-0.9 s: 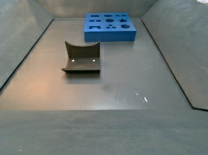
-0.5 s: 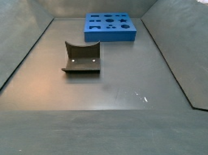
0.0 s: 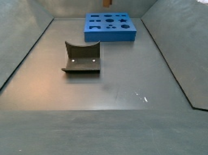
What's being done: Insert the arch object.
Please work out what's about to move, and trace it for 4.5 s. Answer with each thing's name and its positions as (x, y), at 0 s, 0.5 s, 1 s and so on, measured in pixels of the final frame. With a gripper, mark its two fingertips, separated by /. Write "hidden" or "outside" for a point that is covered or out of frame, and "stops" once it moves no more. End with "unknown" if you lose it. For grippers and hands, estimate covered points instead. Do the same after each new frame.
brown arch peg: (107, 2) (103, 6) (100, 8) (100, 8) (99, 9) (96, 11) (94, 13) (94, 16) (95, 20) (96, 22)
robot gripper: outside outside outside outside outside (91, 1)/(93, 0) (89, 4)/(91, 3) (89, 9)/(91, 8) (89, 15)/(92, 14) (90, 17)/(93, 15)

